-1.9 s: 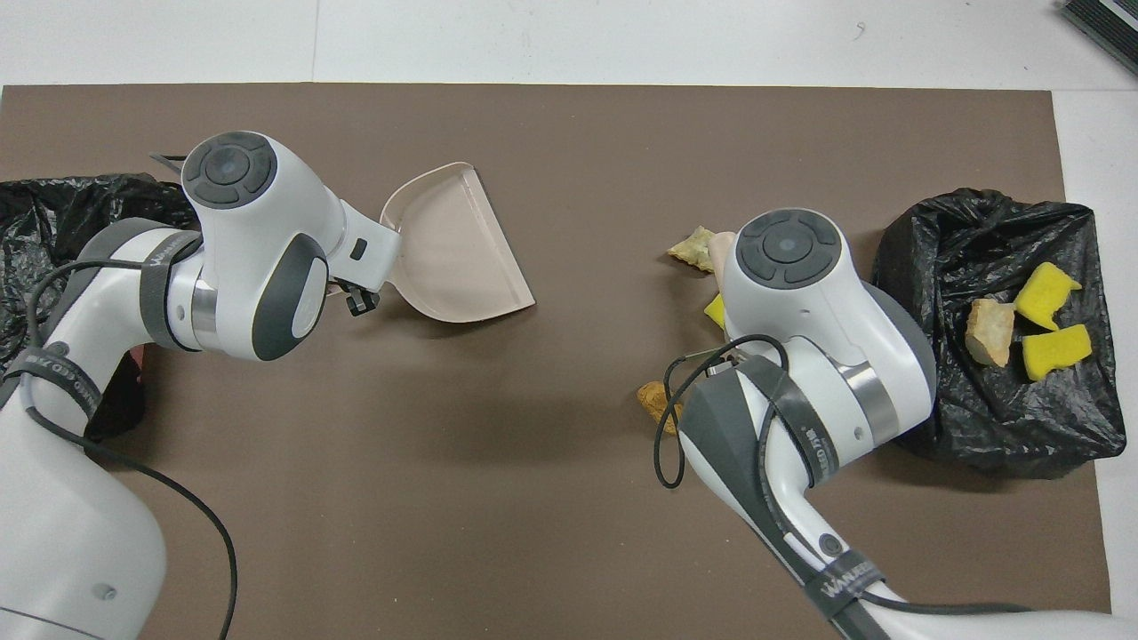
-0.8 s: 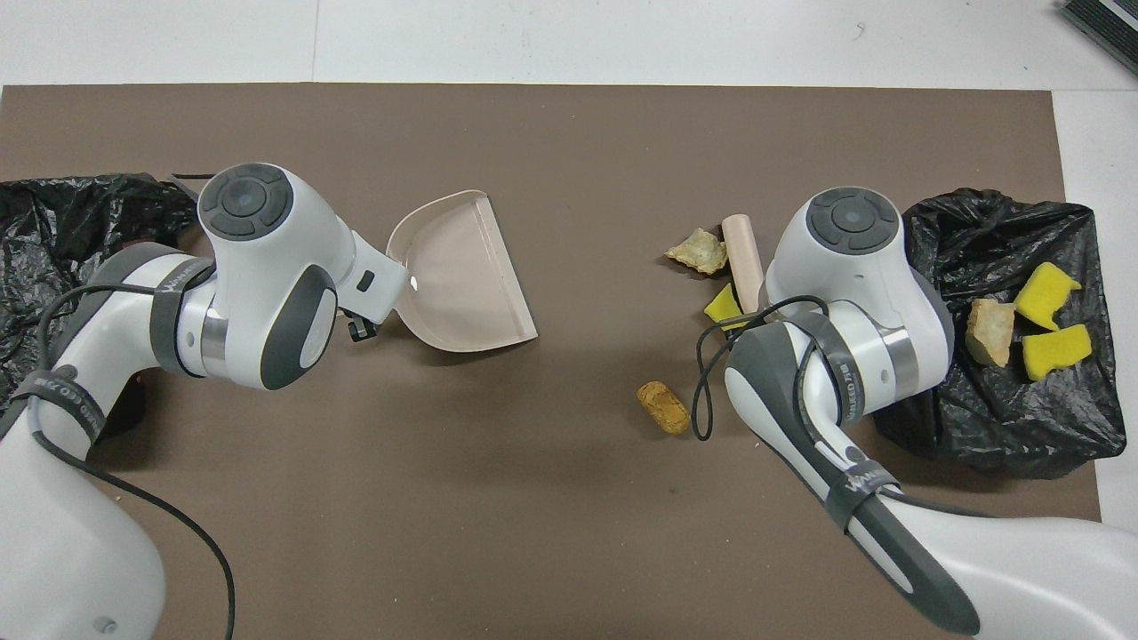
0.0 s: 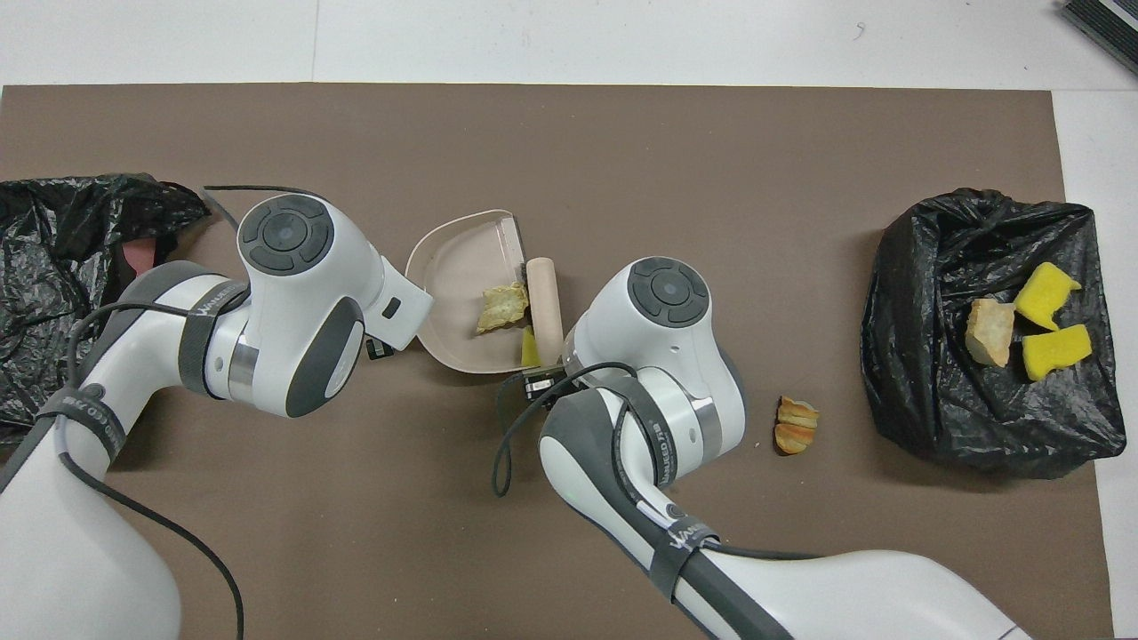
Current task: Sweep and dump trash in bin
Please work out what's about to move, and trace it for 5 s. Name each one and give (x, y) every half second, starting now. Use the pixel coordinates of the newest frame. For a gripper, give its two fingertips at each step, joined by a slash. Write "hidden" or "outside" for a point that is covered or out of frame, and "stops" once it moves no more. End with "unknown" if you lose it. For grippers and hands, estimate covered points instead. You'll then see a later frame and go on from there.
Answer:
beige dustpan: (468, 297) (468, 297) (468, 297) (468, 297) (468, 297) (468, 298) (470, 305) (478, 318) (480, 323) stops
beige hand brush: (549, 350) (591, 340) (710, 360) (779, 409) (823, 451) (826, 471) (754, 445) (691, 397) (623, 356) (569, 345) (589, 342)
pale yellow food scrap: (501, 308) (486, 312) (484, 313) (484, 313) (484, 313) (484, 314) (486, 321) (494, 334) (494, 338) (483, 337) (475, 336)
yellow sponge piece: (533, 348) (562, 341) (680, 357) (743, 406) (788, 444) (795, 465) (734, 442) (674, 385) (601, 350) (541, 355) (561, 356)
brown nugget: hidden hidden (663, 407) (663, 407) (663, 407) (663, 407) (657, 403) (624, 379) (560, 352) (499, 360) (473, 372)
small striped croissant: (795, 425) (795, 425) hidden hidden hidden (781, 420) (731, 399) (670, 353) (601, 312) (539, 301) (517, 300)
robot's left gripper: (388, 325)/(383, 304) (387, 326)/(383, 305) (387, 326)/(382, 305) (387, 326)/(382, 305) (387, 326)/(382, 305) (387, 326)/(382, 305) (388, 334)/(383, 313) (399, 346)/(395, 325) stops
robot's right gripper: (563, 399)/(547, 402) (588, 392)/(571, 395) (727, 410)/(708, 411) (813, 466)/(794, 464) (851, 489)/(831, 485) (842, 518)/(824, 513) (744, 495)/(726, 488) (679, 442)/(663, 434) (629, 384)/(614, 376) (552, 387)/(535, 384) (589, 386)/(572, 385)

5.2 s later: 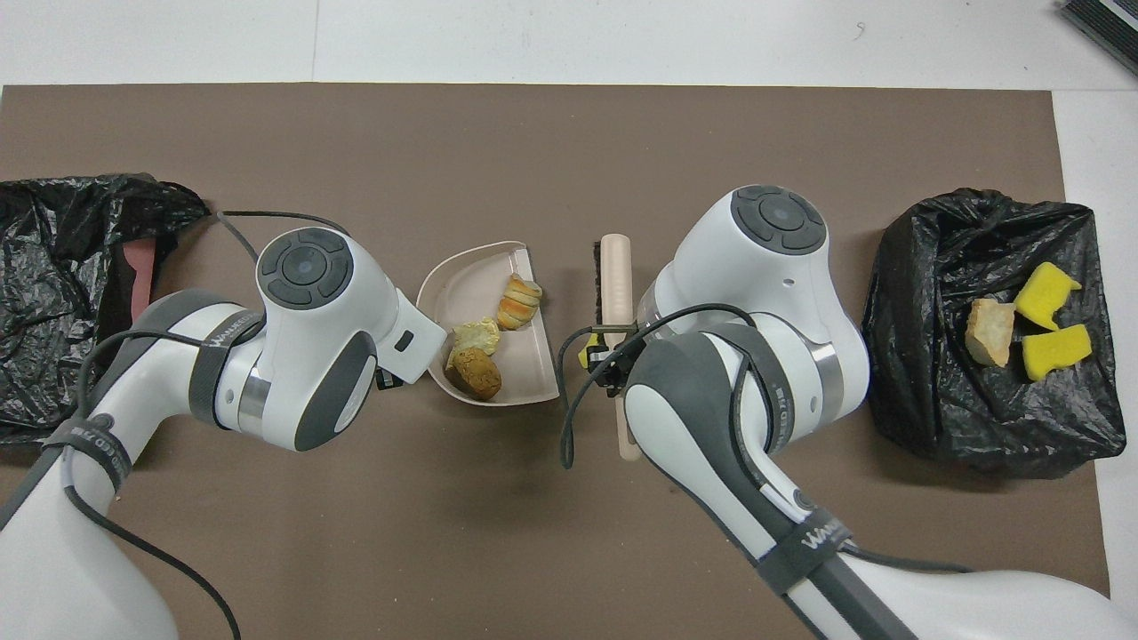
beige dustpan: (478, 327) (478, 327) (478, 327) (478, 327) (478, 327) (472, 321) (433, 292) (372, 265) (316, 249) (168, 247) (58, 248)
beige hand brush: (621, 343) (603, 334) (526, 363) hidden (569, 484) (550, 517) (531, 543) stops
pale yellow food scrap: (475, 336) (475, 336) (475, 336) (475, 336) (475, 336) (468, 331) (430, 306) (370, 280) (312, 266) (163, 265) (36, 270)
yellow sponge piece: (596, 352) (585, 342) hidden (519, 373) (523, 372) (517, 367) (485, 342) (432, 323) (378, 311) (232, 311) (107, 312)
brown nugget: (473, 372) (473, 372) (473, 372) (473, 372) (473, 372) (468, 367) (436, 341) (376, 319) (319, 306) (168, 305) (44, 309)
small striped croissant: (517, 300) (517, 300) (517, 300) (517, 300) (517, 300) (512, 295) (480, 267) (430, 237) (377, 218) (231, 217) (94, 218)
robot's left gripper: (397, 354)/(393, 333) (397, 354)/(393, 333) (397, 354)/(393, 333) (397, 354)/(393, 333) (396, 354)/(393, 333) (394, 353)/(391, 332) (347, 316)/(343, 293) (276, 293)/(273, 266) (208, 276)/(204, 248) (40, 272)/(37, 244) outside
robot's right gripper: (630, 388)/(611, 388) (617, 388)/(599, 389) (539, 424)/(521, 426) (580, 500)/(561, 504) (604, 543)/(584, 546) (565, 579)/(546, 580) (541, 607)/(522, 607) (538, 615)/(519, 616) (542, 608)/(523, 609) (574, 571)/(504, 575) (662, 456)/(581, 467)

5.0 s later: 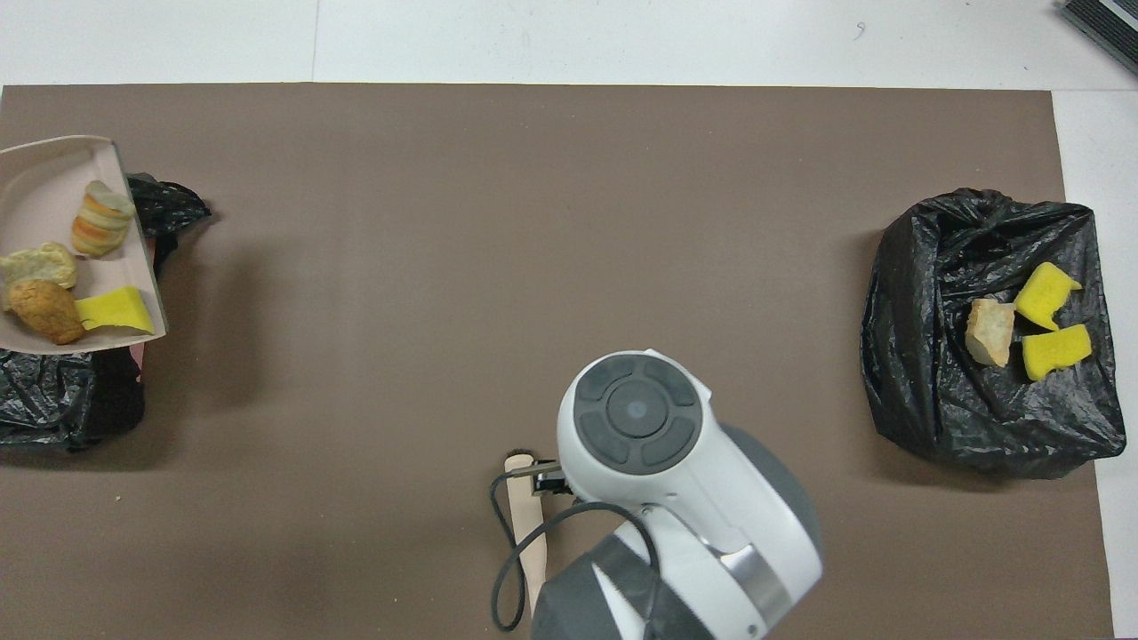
beige dustpan: (62, 247) (15, 258) (2, 343) hidden hidden hidden hidden (21, 274) (92, 261) (258, 241) (397, 232)
pale yellow food scrap: (36, 270) hidden hidden (44, 308) (44, 308) (44, 308) (44, 308) hidden (44, 308) hidden (44, 308)
yellow sponge piece: (114, 311) (37, 318) (32, 349) (39, 355) (41, 356) (41, 356) (41, 356) (41, 356) (41, 356) hidden (41, 356)
brown nugget: (44, 309) hidden hidden (5, 356) (5, 356) (5, 356) (5, 356) (5, 356) (5, 356) hidden (5, 356)
small striped croissant: (101, 217) (21, 231) (2, 267) hidden hidden hidden hidden hidden hidden hidden hidden
robot's left gripper: outside outside outside outside outside outside outside outside (7, 327)/outside (192, 319)/(169, 305) (381, 312)/(357, 307)
robot's right gripper: (650, 468)/(570, 478) (775, 361)/(692, 381) (963, 288)/(870, 302) (1072, 280)/(974, 278) (1110, 293)/(1010, 286) (1108, 300)/(1007, 293) stops

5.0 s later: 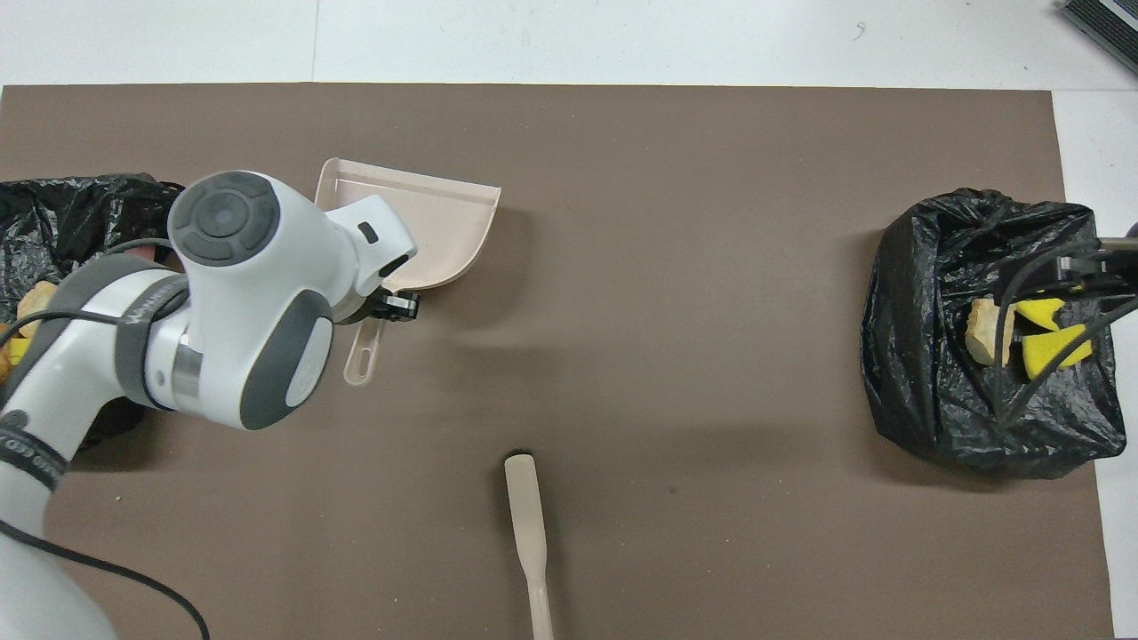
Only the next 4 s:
beige dustpan: (404, 231) (479, 238) (495, 253) (511, 268) stops
robot's left gripper: (387, 311)/(364, 307) (481, 310)/(458, 309) (511, 327)/(489, 326) (523, 318)/(471, 314) (428, 280)/(351, 276) (225, 279)/(132, 271) (67, 284)/outside (29, 287)/outside (30, 287)/outside

